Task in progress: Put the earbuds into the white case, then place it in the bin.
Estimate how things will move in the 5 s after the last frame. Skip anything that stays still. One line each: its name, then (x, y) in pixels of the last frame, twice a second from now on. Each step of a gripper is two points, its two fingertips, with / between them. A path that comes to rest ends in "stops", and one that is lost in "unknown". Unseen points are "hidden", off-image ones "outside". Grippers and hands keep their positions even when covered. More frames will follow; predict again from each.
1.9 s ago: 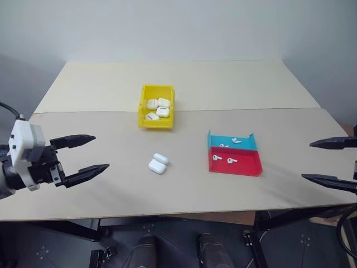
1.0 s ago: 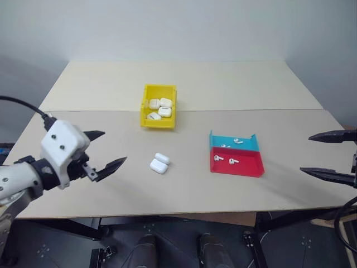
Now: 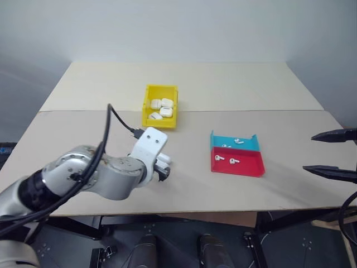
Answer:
white earbud charging case: (161, 164) hidden hidden hidden hidden (162, 164) (157, 161) (142, 150) (176, 143) (185, 152) (181, 160)
left gripper: (148, 156)/(169, 169) (149, 159)/(170, 171) (151, 161)/(171, 172) (152, 162)/(171, 172) (152, 163)/(170, 172) (152, 162)/(168, 172) (148, 159)/(163, 168) (134, 148)/(149, 157) (169, 139)/(186, 153) (179, 145)/(195, 165) (176, 153)/(191, 173)
right gripper: (311, 139)/(302, 167) (314, 142)/(305, 171) (317, 146)/(308, 174) (316, 146)/(306, 174) (315, 146)/(303, 174) (313, 146)/(302, 173) (313, 144)/(300, 170) (308, 142)/(297, 168) (280, 146)/(279, 176) (250, 145)/(254, 171) (234, 150)/(237, 168)

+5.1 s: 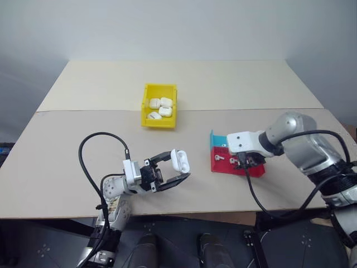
white earbud charging case: (180, 161) (182, 162) (183, 164) (182, 164) (182, 164) (182, 164) (188, 151) (185, 151) (169, 158) stops
white earbud: (234, 161) (233, 160) (232, 160) (232, 160) (232, 159) (233, 159) (221, 165) (229, 197) stops
left gripper: (175, 154)/(190, 174) (177, 155)/(192, 174) (177, 156)/(193, 175) (177, 156)/(192, 175) (176, 157)/(192, 175) (177, 156)/(192, 175) (182, 145)/(199, 164) (180, 144)/(193, 164) (165, 150)/(176, 170) stops
right gripper: (232, 151)/(234, 168) (232, 154)/(233, 166) (232, 155)/(233, 164) (232, 156)/(232, 163) (231, 157)/(232, 162) (232, 156)/(233, 161) (239, 113)/(239, 116) (248, 125)/(248, 127) (237, 144)/(236, 149) (223, 149)/(223, 157) (216, 153)/(216, 161)

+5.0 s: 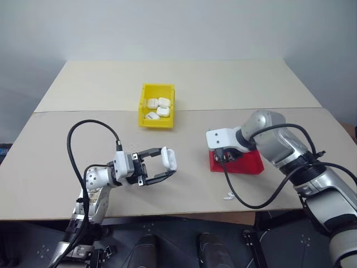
white earbud charging case: (169, 159) (169, 160) (169, 160) (169, 159) (169, 159) (177, 151) (185, 133) (187, 130) (189, 132) (190, 133) (184, 145)
white earbud: (217, 157) (217, 157) hidden hidden hidden (231, 127) (236, 95) (221, 97) (208, 108) (194, 118) (187, 133)
left gripper: (165, 150)/(176, 171) (165, 151)/(176, 171) (165, 151)/(176, 171) (165, 151)/(176, 171) (164, 151)/(176, 170) (172, 143)/(186, 164) (178, 127)/(197, 150) (179, 124)/(200, 150) (180, 124)/(202, 152) (181, 125)/(203, 154) (177, 136)/(196, 163)
right gripper: (216, 153)/(216, 161) (215, 154)/(215, 161) (216, 155)/(216, 160) (216, 155)/(216, 160) (216, 155)/(216, 160) (227, 130)/(225, 137) (232, 89)/(229, 102) (216, 91)/(214, 106) (202, 101)/(202, 116) (189, 112)/(189, 126) (201, 115)/(201, 129)

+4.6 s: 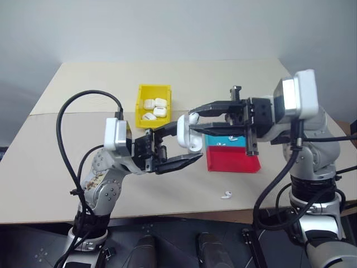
white earbud charging case: (190, 133) (182, 148) (175, 162) (171, 168) (169, 169) stops
white earbud: (194, 119) (186, 137) (178, 155) (173, 162) (171, 163) stops
left gripper: (181, 126)/(203, 154) (176, 139)/(194, 166) (170, 153)/(184, 177) (166, 159)/(179, 182) (165, 160)/(177, 183) stops
right gripper: (189, 112)/(189, 127) (204, 115)/(204, 130) (219, 119)/(218, 133) (228, 126)/(228, 138) (229, 130)/(229, 141) (228, 132)/(228, 142) (228, 134)/(228, 142) stops

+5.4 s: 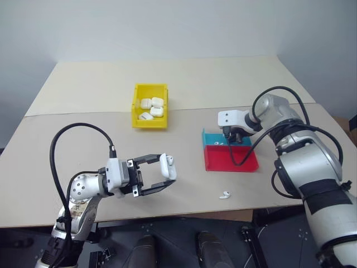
white earbud charging case: (168, 167) (168, 167) (168, 168) (171, 162) (178, 154) (189, 144) (199, 134) (198, 134) (197, 134) (195, 135) (204, 140)
white earbud: (170, 161) (170, 161) (170, 162) (173, 156) (181, 147) (192, 137) (204, 127) (202, 127) (200, 128) (198, 129) hidden
white earbud: hidden hidden hidden hidden (232, 103) (223, 113) (214, 122) (209, 130) (205, 136) (200, 142) hidden
left gripper: (163, 157)/(176, 180) (164, 157)/(176, 180) (163, 159)/(176, 181) (166, 153)/(179, 176) (173, 145)/(187, 168) (183, 136)/(199, 161) (192, 127)/(211, 154) (190, 127)/(209, 153) (189, 128)/(208, 153) (188, 129)/(206, 152) (197, 132)/(213, 156)
right gripper: (230, 136)/(230, 141) (230, 136)/(230, 141) (230, 136)/(230, 141) (233, 119)/(232, 124) (233, 100)/(230, 105) (224, 107)/(222, 115) (215, 115)/(214, 124) (212, 124)/(210, 134) (211, 130)/(209, 141) (221, 127)/(219, 139) (209, 133)/(208, 141)

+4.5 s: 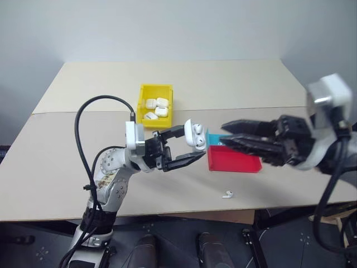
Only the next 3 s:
white earbud charging case: (195, 135) (204, 140) (213, 146) hidden hidden hidden (152, 106)
left gripper: (188, 129)/(206, 152) (197, 132)/(213, 156) (207, 136)/(220, 160) (180, 122)/(194, 136) (147, 105)/(166, 107) (138, 102)/(158, 105) (126, 103)/(146, 111)
right gripper: (221, 127)/(219, 139) (209, 133)/(208, 141) (197, 140)/(197, 143) (215, 136)/(215, 139) (231, 130)/(231, 132) (245, 144)/(245, 147) (264, 155)/(264, 157)

